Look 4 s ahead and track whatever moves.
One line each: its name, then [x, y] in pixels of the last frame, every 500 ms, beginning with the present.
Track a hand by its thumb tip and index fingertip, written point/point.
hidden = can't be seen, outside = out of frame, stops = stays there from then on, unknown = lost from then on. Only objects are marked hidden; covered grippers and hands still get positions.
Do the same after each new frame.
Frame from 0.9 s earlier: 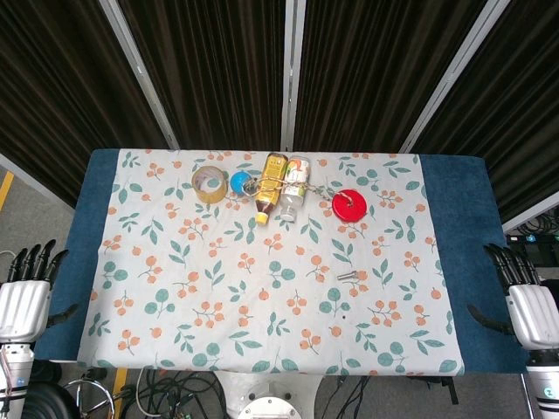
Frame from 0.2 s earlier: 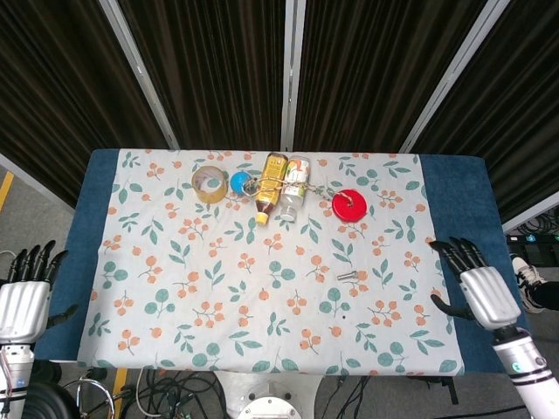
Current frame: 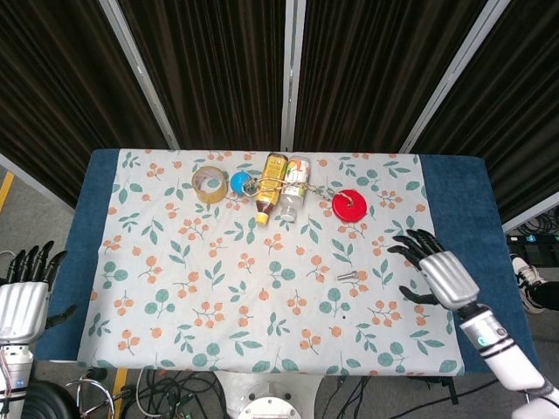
right robot hand: [400, 287]/[388, 250] [361, 281]/[348, 261] [347, 280]/[337, 268] [342, 280]/[336, 272] [341, 279]/[337, 275] [344, 276]/[340, 272] [354, 269]/[348, 264] [355, 268]/[349, 262] [360, 269]/[347, 239]

